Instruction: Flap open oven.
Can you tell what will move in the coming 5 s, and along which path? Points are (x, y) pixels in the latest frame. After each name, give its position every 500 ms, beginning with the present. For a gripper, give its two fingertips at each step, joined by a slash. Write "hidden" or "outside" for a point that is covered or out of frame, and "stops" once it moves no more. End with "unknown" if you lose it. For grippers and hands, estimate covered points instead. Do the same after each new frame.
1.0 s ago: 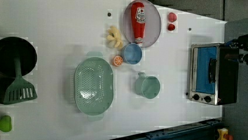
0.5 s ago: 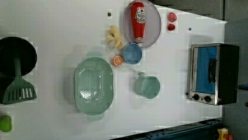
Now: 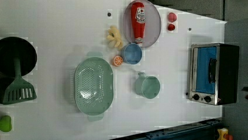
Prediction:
blue oven door with black handle: (207, 70) (207, 70) (207, 70) (207, 70) (207, 70) (206, 70) (205, 70) (203, 70) (198, 70) (191, 70) (187, 69)
robot gripper: (245, 97)/(242, 89) (232, 91)/(229, 85) (223, 84)/(222, 80) (222, 76)/(222, 74) (220, 73)/(220, 71) (215, 75)/(215, 72) (210, 73)/(210, 71) (205, 72)/(205, 69) (196, 71)/(196, 69) (183, 71)/(183, 69) (177, 71)/(177, 68)

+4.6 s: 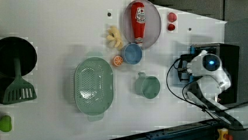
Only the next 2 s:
blue oven door with black handle: (189, 70) (187, 69) (185, 69) stops
robot gripper: (180, 71)/(180, 69) (176, 70)/(176, 68) (171, 69)/(171, 67) (186, 60)/(186, 58) (204, 51)/(203, 48)

